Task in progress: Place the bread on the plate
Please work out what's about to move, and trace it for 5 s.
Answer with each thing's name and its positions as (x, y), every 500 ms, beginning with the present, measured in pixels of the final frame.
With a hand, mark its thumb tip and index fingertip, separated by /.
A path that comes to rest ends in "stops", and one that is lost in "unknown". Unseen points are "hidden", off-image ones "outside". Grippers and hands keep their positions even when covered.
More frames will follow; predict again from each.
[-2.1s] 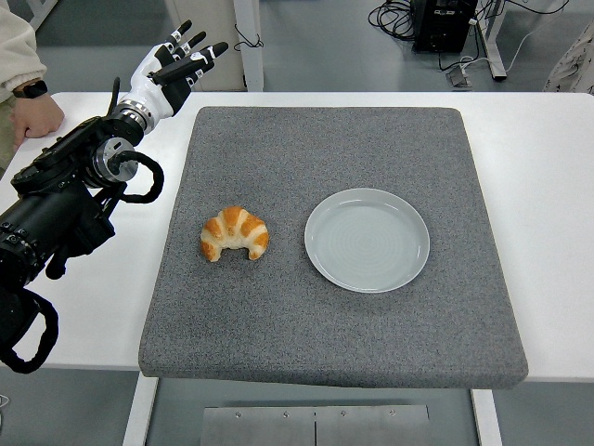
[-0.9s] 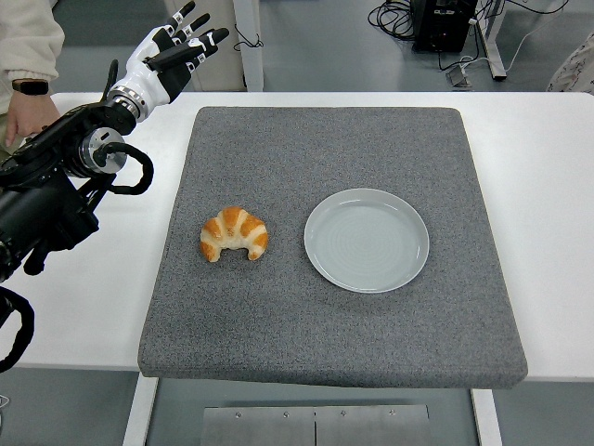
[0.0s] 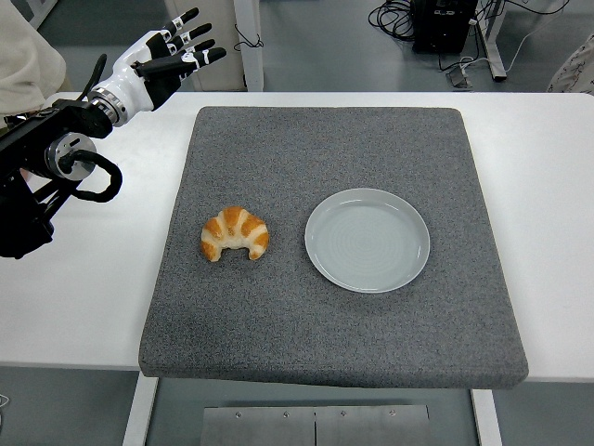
golden croissant: (235, 233) (235, 233) (235, 233) (235, 233) (235, 233) (235, 233) (235, 233) (235, 233) (235, 233) (235, 227) (231, 206)
black and white robot hand: (226, 52)/(198, 10) (237, 72)/(214, 17) (249, 108)/(234, 39) (247, 155)/(250, 74) (247, 200)/(264, 116) (243, 235)/(272, 155) (243, 256)/(276, 180) (239, 254)/(269, 177) (241, 256)/(268, 182) (247, 243)/(267, 203) (242, 220)/(261, 192)
human hand with smartwatch: outside outside outside outside outside outside (0, 160)/(0, 181) (0, 160)/(0, 181) (31, 93)/(39, 98) (78, 84)/(86, 89) (71, 93)/(82, 98)

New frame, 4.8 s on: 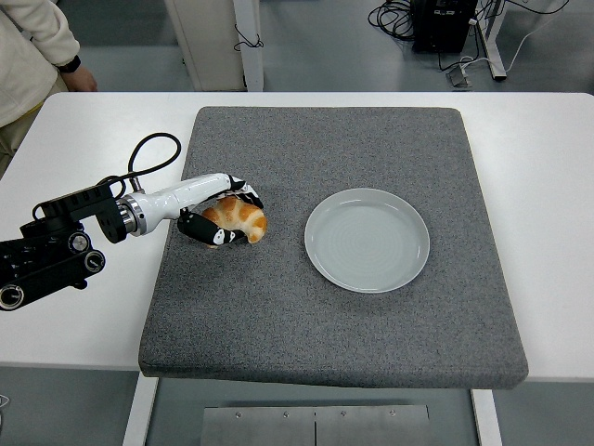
golden croissant: (233, 221) (227, 182) (213, 127) (210, 78) (244, 38) (312, 35) (394, 66) (436, 139) (414, 194) (392, 225) (374, 238)
black and white robot hand: (244, 234)/(263, 207) (238, 196)/(258, 168) (225, 143)/(246, 113) (224, 96)/(246, 63) (258, 58)/(282, 23) (323, 56)/(353, 21) (402, 86)/(436, 54) (442, 156)/(479, 132) (417, 205)/(449, 187) (395, 235)/(425, 218) (377, 249)/(405, 232)
human hand with smartwatch: (71, 93)/(82, 98) outside outside outside outside outside outside outside (2, 137)/(7, 153) (12, 145)/(25, 161) (16, 148)/(32, 164)

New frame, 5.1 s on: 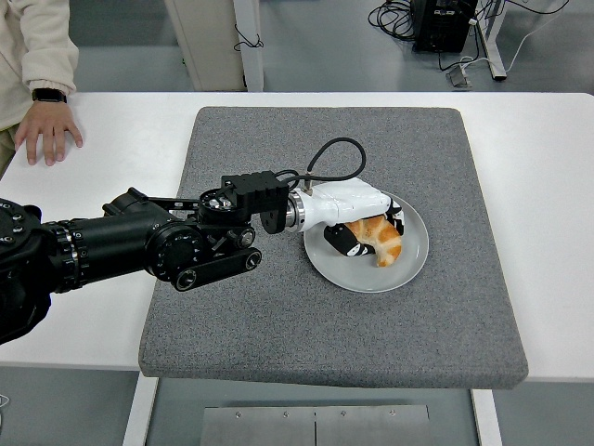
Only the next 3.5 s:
golden croissant: (371, 239) (370, 239) (367, 237) (357, 230) stops
black and white robot hand: (374, 250)/(402, 233) (373, 250)/(401, 233) (369, 247)/(404, 220) (361, 217)/(417, 146) (366, 128)/(390, 48) (306, 31)/(274, 0) (240, 12)/(195, 0) (232, 24)/(188, 0)
human hand with smartwatch: (16, 148)/(32, 164) (16, 148)/(32, 164) (18, 147)/(32, 164) (18, 147)/(32, 164) (18, 147)/(32, 164) outside outside (0, 138)/(7, 149)

